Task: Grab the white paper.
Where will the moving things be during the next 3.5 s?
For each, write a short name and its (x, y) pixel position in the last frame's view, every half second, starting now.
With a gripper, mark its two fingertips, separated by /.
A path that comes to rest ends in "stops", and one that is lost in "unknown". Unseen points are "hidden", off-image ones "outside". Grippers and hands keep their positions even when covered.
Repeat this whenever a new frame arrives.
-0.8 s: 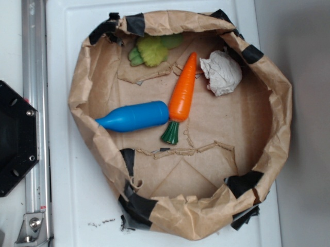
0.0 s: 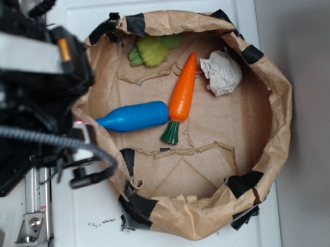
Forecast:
orange toy carrot: (181, 100) (181, 100) (182, 100) (182, 100) (181, 100) (159, 106) (156, 105) hidden
blue plastic bottle: (135, 117) (135, 117) (135, 117) (135, 117) (135, 117) (118, 120) hidden (112, 108)
black robot gripper: (54, 64)/(54, 123) (123, 56)/(123, 110) (192, 47)/(192, 96) (217, 48)/(217, 89) (215, 56)/(215, 86) (165, 67)/(165, 93) (95, 75)/(95, 100) (139, 67)/(139, 95)

